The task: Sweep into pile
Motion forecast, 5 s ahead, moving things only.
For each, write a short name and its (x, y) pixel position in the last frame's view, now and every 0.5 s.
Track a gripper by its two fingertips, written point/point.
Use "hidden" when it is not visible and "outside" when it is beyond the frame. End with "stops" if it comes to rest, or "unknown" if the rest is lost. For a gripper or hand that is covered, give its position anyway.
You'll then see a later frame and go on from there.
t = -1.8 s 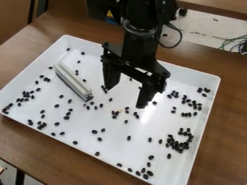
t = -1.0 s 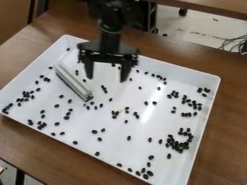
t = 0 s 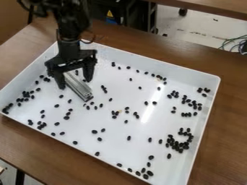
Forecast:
silver aluminum bar: (73, 81) (74, 82) (68, 77) (109, 91) (150, 104) (170, 115) (177, 115) (186, 103) (165, 94) (123, 81) (69, 79)
black beans: (118, 113) (118, 113) (118, 113) (118, 113) (118, 113) (118, 113) (118, 113) (119, 112) (118, 111) (112, 110) (106, 110)
black robot gripper: (62, 89)/(88, 81) (65, 92)/(85, 86) (63, 87)/(78, 81) (99, 98)/(114, 99) (136, 110)/(151, 117) (154, 117)/(167, 128) (161, 116)/(173, 128) (171, 108)/(185, 117) (153, 101)/(168, 107) (112, 89)/(127, 93) (60, 87)/(75, 90)

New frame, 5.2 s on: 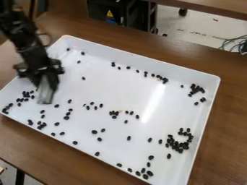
silver aluminum bar: (47, 80) (45, 78) (95, 74) (137, 78) (180, 82) (177, 92) (173, 108) (155, 126) (123, 119) (80, 105) (42, 97)
black beans: (103, 110) (102, 110) (102, 110) (102, 110) (102, 110) (102, 110) (102, 110) (98, 113) (92, 114) (86, 114) (81, 114)
black robot gripper: (39, 88)/(54, 90) (35, 87)/(53, 89) (85, 84)/(102, 85) (140, 86)/(140, 91) (194, 88)/(179, 97) (190, 98)/(176, 108) (187, 112)/(172, 123) (157, 134)/(157, 140) (111, 129)/(127, 134) (68, 110)/(83, 118) (28, 100)/(45, 109)

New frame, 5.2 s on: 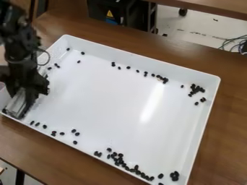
silver aluminum bar: (26, 93) (94, 96) (136, 101) (172, 108) (186, 103) (159, 94) (109, 79) (73, 77) (64, 83) (78, 90) (80, 102)
black beans: (80, 114) (80, 114) (80, 114) (80, 114) (80, 114) (76, 113) (68, 110) (63, 109) (61, 109) stops
black robot gripper: (13, 97)/(29, 105) (80, 97)/(91, 109) (121, 102)/(132, 115) (156, 109)/(167, 122) (171, 106)/(183, 116) (147, 101)/(162, 107) (101, 86)/(117, 89) (66, 86)/(81, 88) (54, 92)/(71, 96) (66, 98)/(82, 103) (68, 109)/(83, 115)

